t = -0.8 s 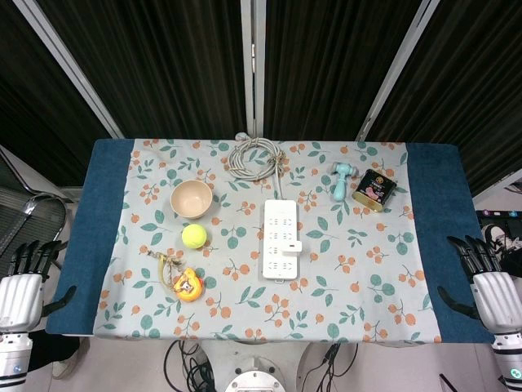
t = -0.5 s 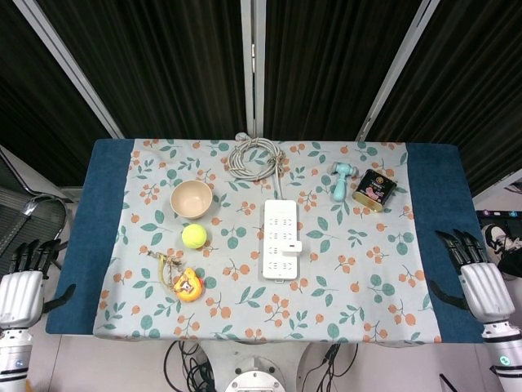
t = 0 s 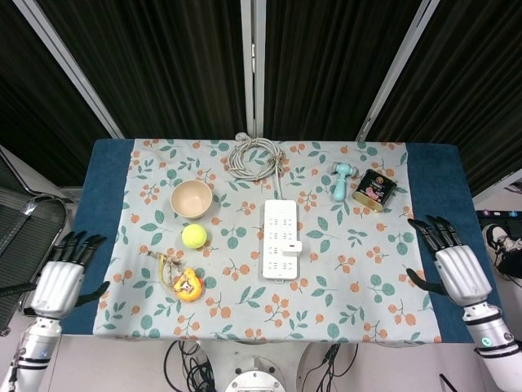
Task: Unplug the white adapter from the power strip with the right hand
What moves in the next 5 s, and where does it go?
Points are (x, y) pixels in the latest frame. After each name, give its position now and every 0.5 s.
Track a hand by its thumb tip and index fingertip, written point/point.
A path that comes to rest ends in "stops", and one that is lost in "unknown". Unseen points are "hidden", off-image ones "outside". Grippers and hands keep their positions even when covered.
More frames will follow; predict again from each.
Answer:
white adapter: (291, 247) (291, 247) (291, 247) (291, 247) hidden hidden hidden hidden hidden (321, 235) (324, 240)
left robot hand: (108, 283)/(105, 238) (195, 301)/(214, 270) (242, 307)/(271, 283) (253, 305)/(283, 281) (255, 304)/(284, 280) (258, 305)/(285, 280) (259, 304)/(286, 280) (259, 303)/(286, 278) (252, 297)/(279, 270) (236, 286)/(261, 255) (212, 274)/(231, 240)
right robot hand: (407, 269)/(408, 220) (350, 263)/(338, 217) (318, 259)/(298, 220) (303, 257)/(281, 223) (294, 259)/(272, 228) (289, 258)/(273, 235) (287, 256)/(274, 238) (288, 254)/(277, 239) (301, 247)/(294, 234) (318, 239)/(314, 229) (319, 245)/(315, 234)

